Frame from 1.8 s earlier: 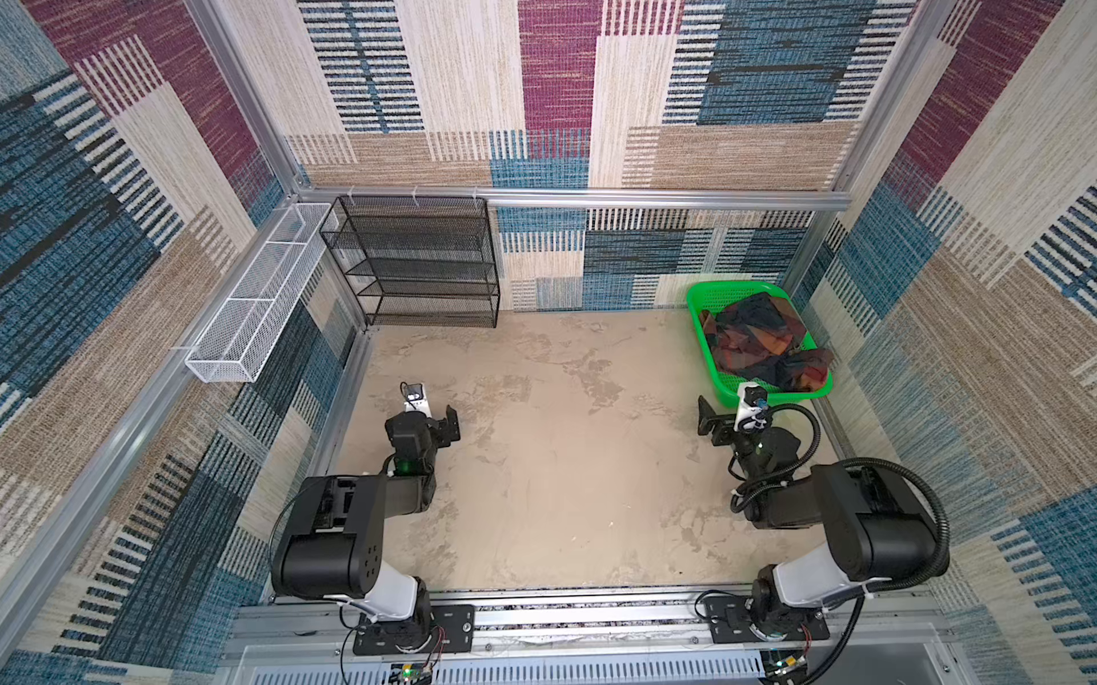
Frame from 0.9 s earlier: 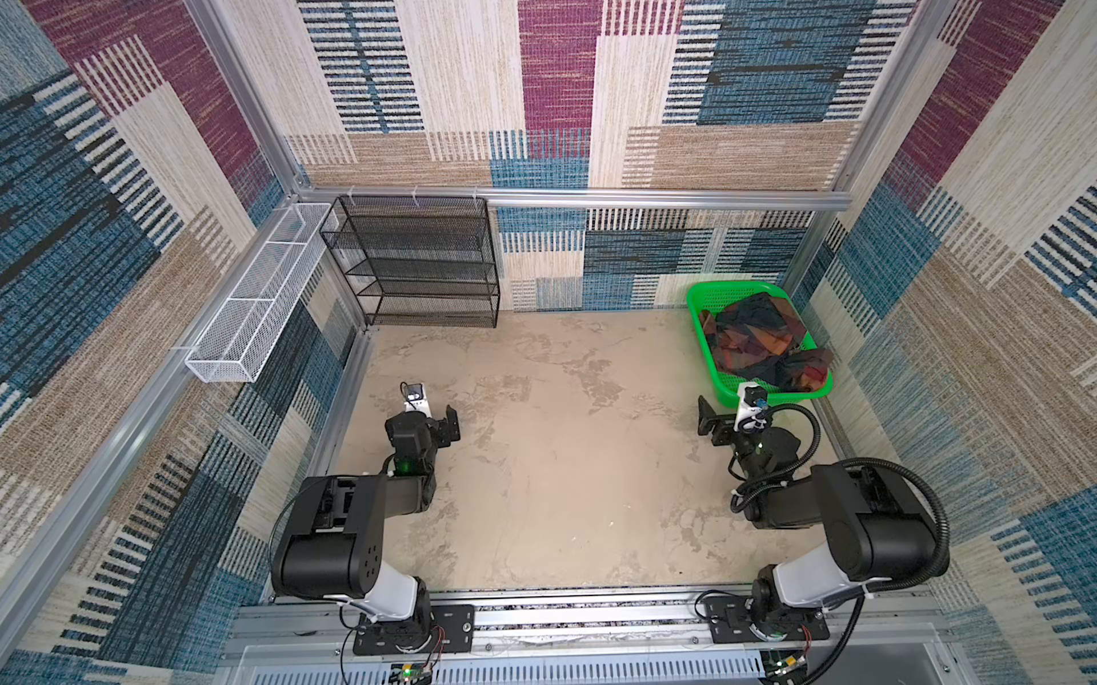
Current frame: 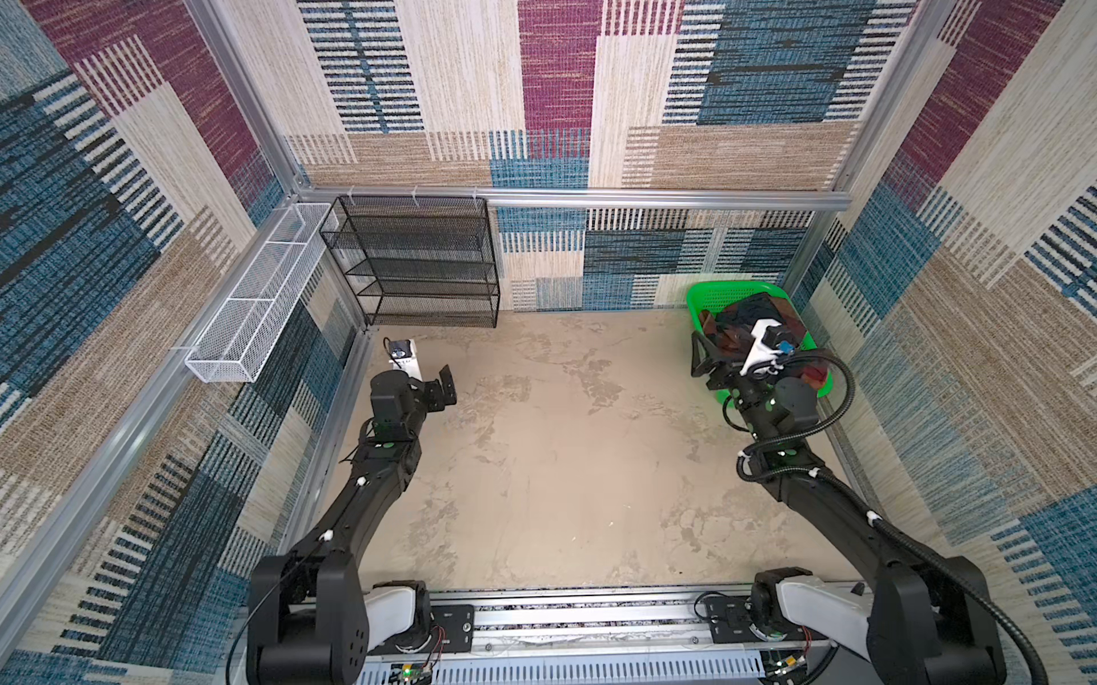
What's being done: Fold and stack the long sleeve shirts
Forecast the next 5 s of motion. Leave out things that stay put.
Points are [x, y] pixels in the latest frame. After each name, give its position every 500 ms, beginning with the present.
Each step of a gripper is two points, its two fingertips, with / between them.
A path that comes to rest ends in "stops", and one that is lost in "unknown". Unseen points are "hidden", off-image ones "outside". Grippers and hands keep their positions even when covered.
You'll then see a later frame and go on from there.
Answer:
plaid long sleeve shirt: [761, 341] [761, 341] [759, 341] [758, 341] [750, 345] [726, 344] [696, 317] [646, 259] [595, 339] [585, 433] [586, 447]
green plastic basket: [758, 342] [758, 342] [758, 342] [758, 342] [754, 344] [742, 349] stops
robot's left gripper: [402, 373]/[447, 368] [419, 367]/[457, 351] [433, 422]/[470, 404] [441, 424]/[476, 406] [444, 423]/[477, 406] [448, 421]/[480, 405] [451, 418]/[482, 403] [453, 409]/[482, 400] [428, 410]/[463, 400] stops
robot's right gripper: [696, 333]/[737, 331] [708, 280]/[743, 306] [730, 307]/[762, 329] [727, 333]/[749, 350] [728, 326]/[730, 327] [703, 335]/[705, 336] [699, 298]/[701, 300] [656, 232]/[659, 232] [580, 341]/[582, 341] [624, 382]/[652, 395] [668, 367]/[695, 381]

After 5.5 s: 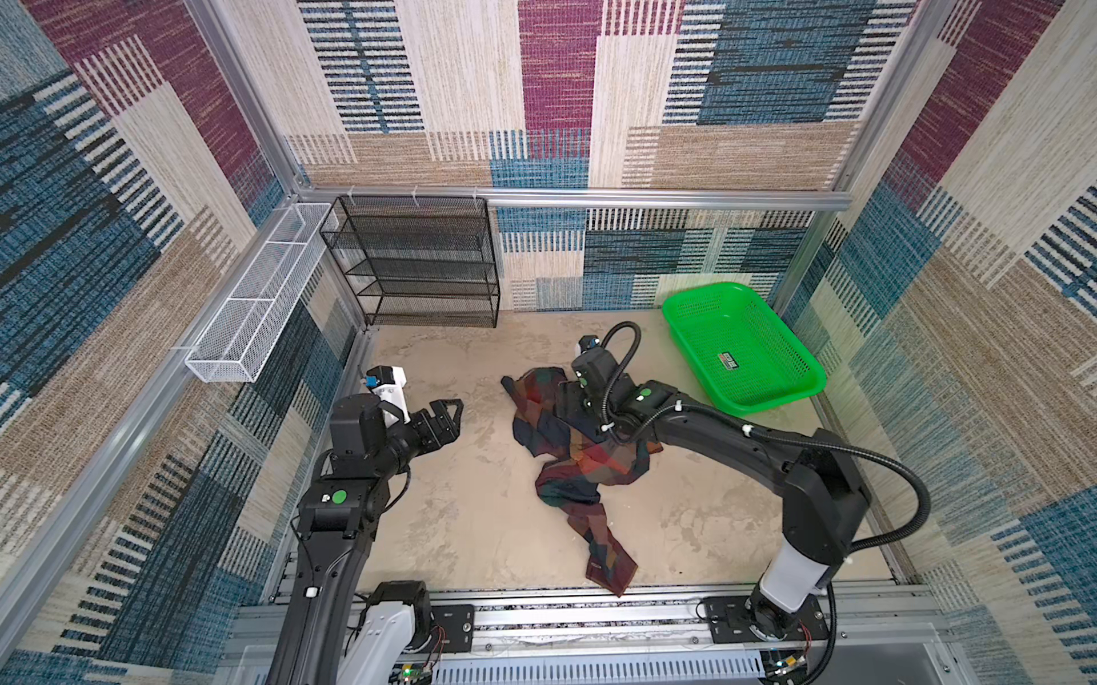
plaid long sleeve shirt: [586, 447] [583, 448] [576, 460] [572, 475] [572, 480] [558, 461] [527, 447] [498, 446] [500, 444] [531, 413] [553, 394]
robot's left gripper: [425, 416]/[461, 403] [422, 420]/[458, 405] [457, 433]/[491, 415] [485, 458]/[516, 432] [515, 460]/[525, 450] [499, 357]/[500, 356] [464, 307]/[466, 307] [447, 310]/[449, 310] [445, 311]/[446, 311] [431, 287]/[433, 287] [428, 343]/[430, 343]
robot's right gripper: [558, 392]/[592, 389] [555, 432]/[576, 423] [558, 421]/[559, 420] [562, 447]/[562, 446] [561, 454]/[561, 454] [564, 433]/[584, 415] [589, 413]/[619, 405] [580, 441]/[601, 440] [573, 450]/[573, 450] [615, 333]/[615, 333] [658, 280]/[658, 280]

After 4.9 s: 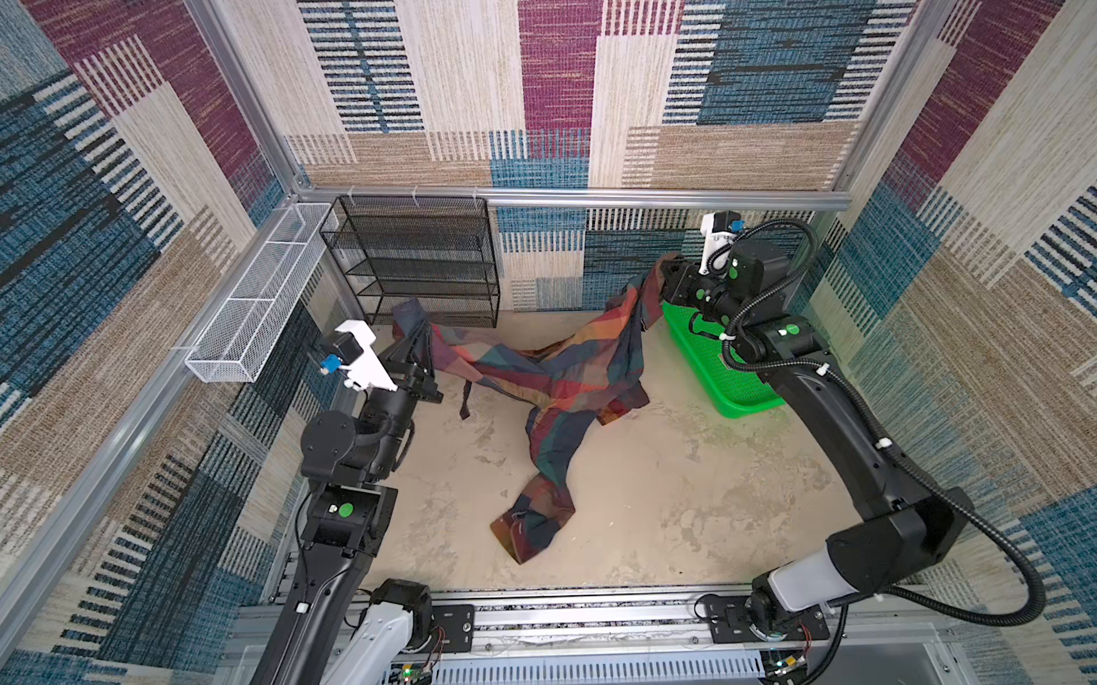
plaid long sleeve shirt: [555, 389] [542, 413] [535, 428] [535, 423] [540, 415] [542, 427] [535, 447] [538, 450] [539, 453] [539, 460] [543, 463]
robot's left gripper: [424, 322]/[426, 322] [435, 390]/[437, 390] [423, 400]/[425, 399] [422, 409]/[423, 408] [422, 433]/[423, 432] [396, 449]/[424, 427] [373, 440]/[407, 419] [429, 417]/[457, 404] [459, 402]/[483, 392] stops
robot's right gripper: [662, 265]/[663, 265] [642, 357]/[672, 364] [558, 517]/[590, 509] [565, 522]/[565, 522] [683, 354]/[685, 354] [688, 458]/[689, 458] [670, 551]/[674, 550] [596, 466]/[632, 460] [608, 489]/[633, 486] [594, 569]/[620, 561] [567, 450]/[600, 446]

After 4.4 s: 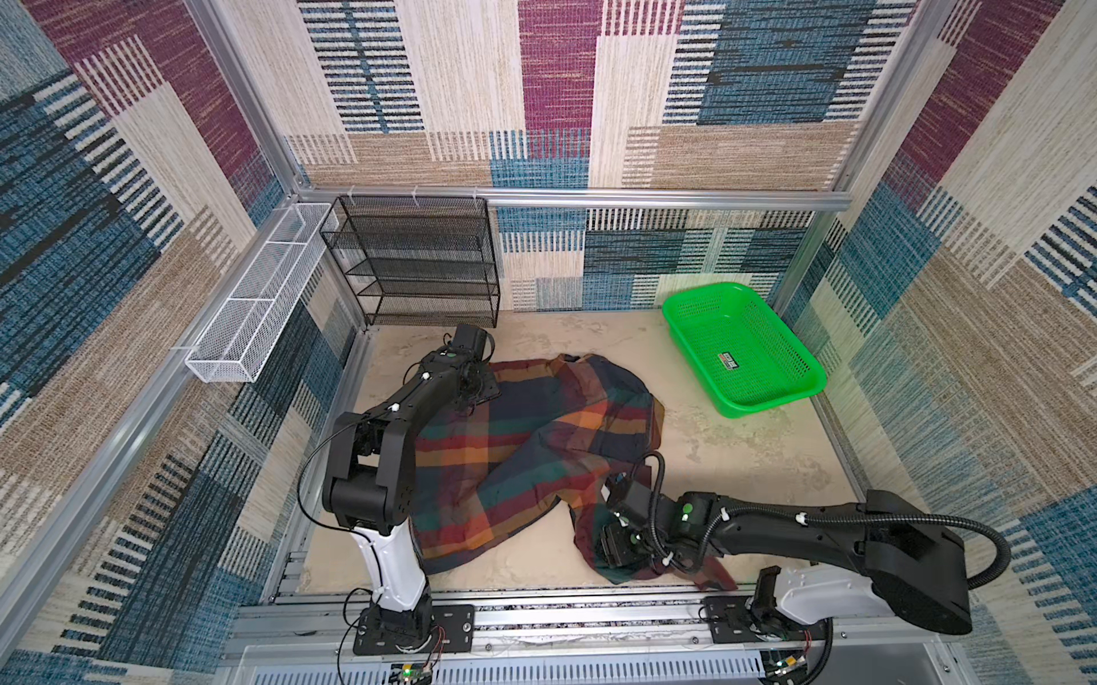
plaid long sleeve shirt: [538, 459] [542, 462] [546, 458] [552, 435] [559, 423] [559, 423] [559, 432] [559, 440] [559, 440] [562, 450] [567, 469]
robot's left gripper: [469, 400]/[492, 391] [465, 400]/[488, 391] [465, 408]/[488, 400] [463, 417]/[486, 408] [468, 407]/[490, 398] [467, 407]/[490, 397] [449, 434]/[474, 419] [441, 479]/[469, 463] [449, 491]/[474, 476] [452, 487]/[475, 471] [469, 407]/[490, 392]
robot's right gripper: [597, 552]/[622, 545] [564, 473]/[597, 469] [566, 380]/[592, 377] [594, 351]/[614, 352] [625, 372]/[661, 375] [641, 486]/[676, 488] [589, 548]/[618, 544] [592, 536]/[631, 535] [603, 474]/[631, 473] [620, 500]/[645, 501] [630, 504]/[662, 506]

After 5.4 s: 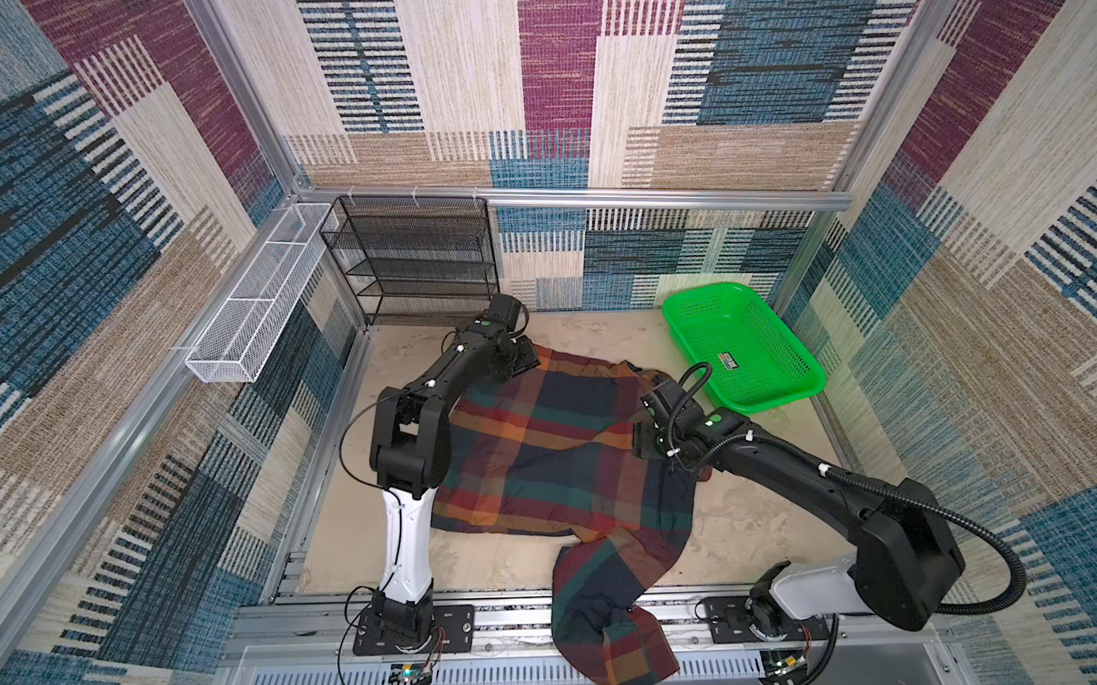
plaid long sleeve shirt: [567, 474] [567, 474] [552, 478] [537, 481] [538, 483] [538, 486] [538, 489] [540, 486] [536, 486] [528, 497] [530, 496]
robot's left gripper: [516, 373]/[537, 362] [536, 377]/[556, 370] [513, 376]/[531, 366] [507, 373]/[523, 363] [505, 375]/[521, 363] [501, 376]/[517, 364] [498, 392]/[515, 379] stops
robot's right gripper: [633, 443]/[664, 445] [635, 496]/[665, 498] [606, 525]/[635, 524] [593, 512]/[625, 513] [640, 446]/[666, 451] [649, 397]/[672, 404] [607, 392]/[625, 396] [606, 395]/[607, 396] [569, 396]/[570, 396] [528, 506]/[546, 494] [568, 419]/[595, 418]

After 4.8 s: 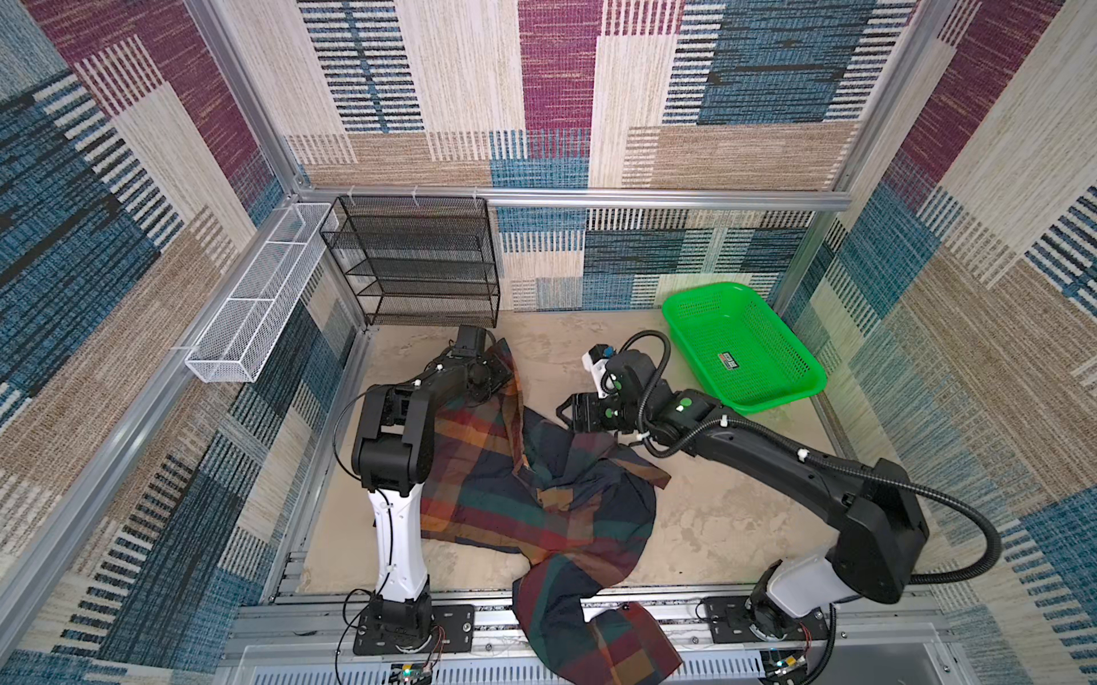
plaid long sleeve shirt: [530, 497] [531, 496] [533, 491] [547, 473] [552, 474] [557, 475] [557, 477] [555, 481] [553, 485] stops
robot's left gripper: [498, 395]/[512, 380] [498, 395]/[512, 381] [498, 394]/[512, 380] [497, 394]/[511, 378] [477, 429]/[493, 409] [456, 371]/[477, 349] [466, 365]/[491, 348] [465, 361]/[490, 346] [484, 364]/[508, 350] [489, 370]/[512, 356] [497, 368]/[518, 356]
robot's right gripper: [556, 414]/[582, 411] [582, 439]/[597, 437] [610, 379]/[611, 379] [649, 277]/[650, 277] [661, 242]/[662, 242] [650, 282]/[650, 282] [624, 337]/[625, 337] [630, 362]/[630, 362] [625, 377]/[625, 377] [617, 416]/[617, 416] [610, 438]/[611, 438]

